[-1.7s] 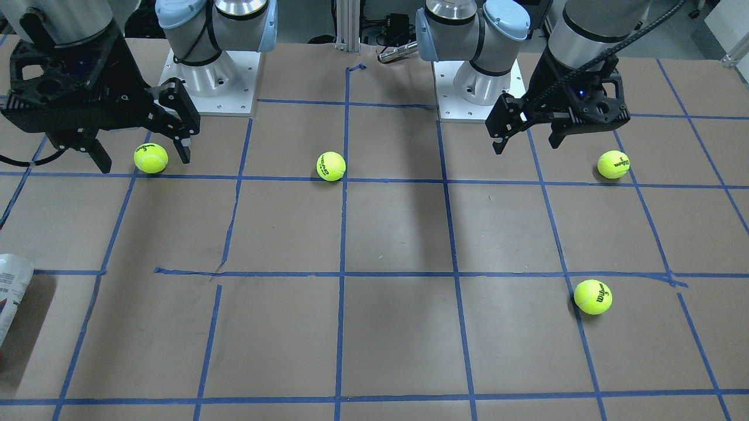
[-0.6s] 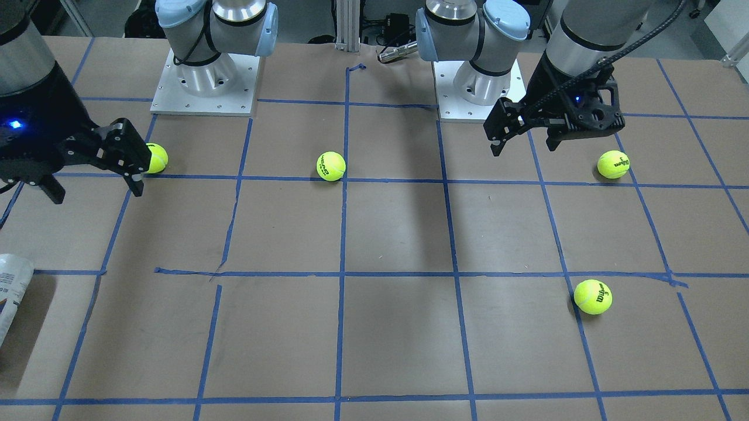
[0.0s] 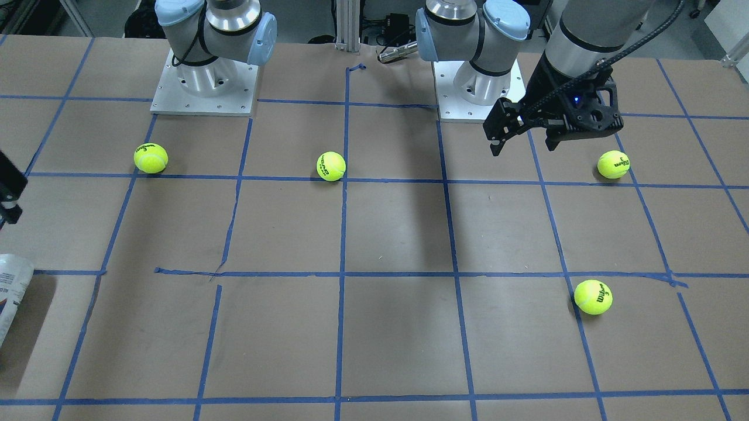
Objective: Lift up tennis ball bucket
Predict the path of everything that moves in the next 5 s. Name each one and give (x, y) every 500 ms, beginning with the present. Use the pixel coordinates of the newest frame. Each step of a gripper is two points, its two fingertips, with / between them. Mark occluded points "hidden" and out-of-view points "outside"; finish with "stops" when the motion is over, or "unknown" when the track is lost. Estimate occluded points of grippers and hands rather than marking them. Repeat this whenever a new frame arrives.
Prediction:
clear tennis ball can with white label: (4, 299) (4, 299) (4, 299) (4, 299) (4, 299) (4, 299) (0, 296) (58, 293) (124, 289) (191, 285) (249, 285)
robot's right gripper: (8, 225)/outside outside outside outside outside outside outside outside (70, 341)/(22, 359) (227, 310)/(190, 344) (350, 296)/(339, 333)

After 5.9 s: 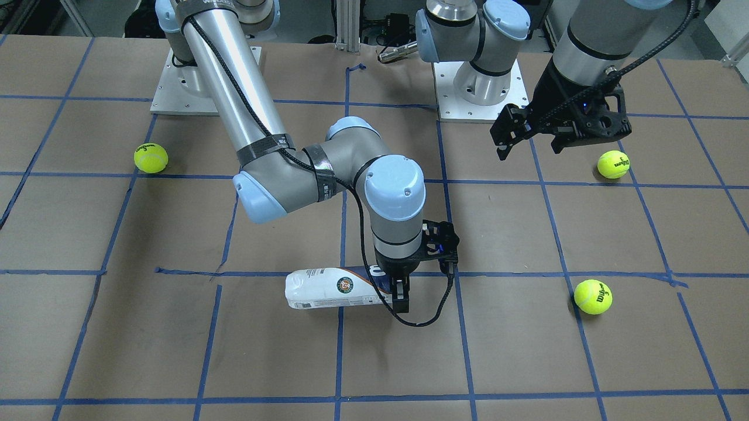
clear tennis ball can with white label: (345, 288) (356, 288) (363, 288) (363, 288) (363, 288) (363, 288) (363, 288) (366, 292) (374, 307) (385, 320) (416, 320)
robot's left gripper: (552, 150)/(503, 157) (554, 152)/(504, 159) (557, 155)/(507, 162) (545, 189)/(497, 194) (496, 251)/(456, 251) (455, 284)/(421, 283) (428, 290)/(398, 288) (408, 284)/(378, 281) (398, 286)/(377, 286) (404, 317)/(401, 317) (456, 334)/(453, 335)
robot's right gripper: (398, 270)/(400, 303) (409, 267)/(411, 304) (397, 268)/(393, 313) (291, 252)/(263, 302) (163, 192)/(98, 232) (168, 167)/(99, 191) (185, 181)/(113, 182) (217, 198)/(155, 196) (217, 189)/(153, 188) (209, 177)/(145, 176) (209, 174)/(145, 173)

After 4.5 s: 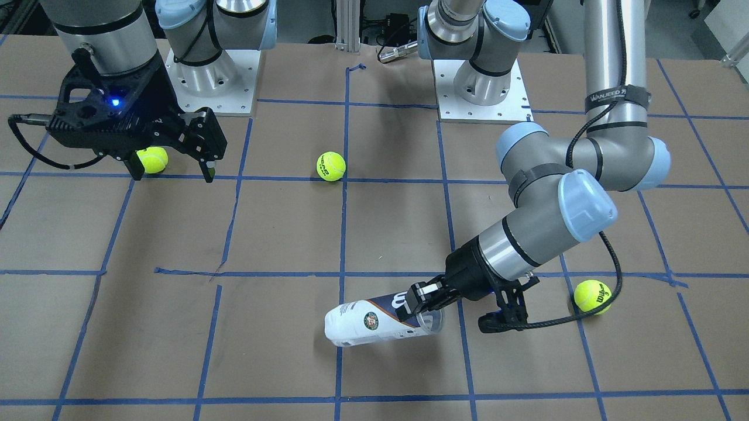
clear tennis ball can with white label: (383, 320) (413, 320) (444, 319) (454, 320) (442, 322) (430, 324) stops
robot's left gripper: (402, 314)/(399, 314) (452, 334)/(449, 335) (469, 312)/(465, 312) (443, 316)/(439, 314) (432, 326)/(428, 324) (415, 316)/(411, 314) (410, 313)/(404, 310) (430, 294)/(394, 281) (501, 231)/(436, 223) (582, 202)/(522, 205) (602, 179)/(548, 187)
robot's right gripper: (210, 178)/(145, 176) (209, 175)/(145, 173) (211, 173)/(148, 171) (214, 167)/(152, 165) stops

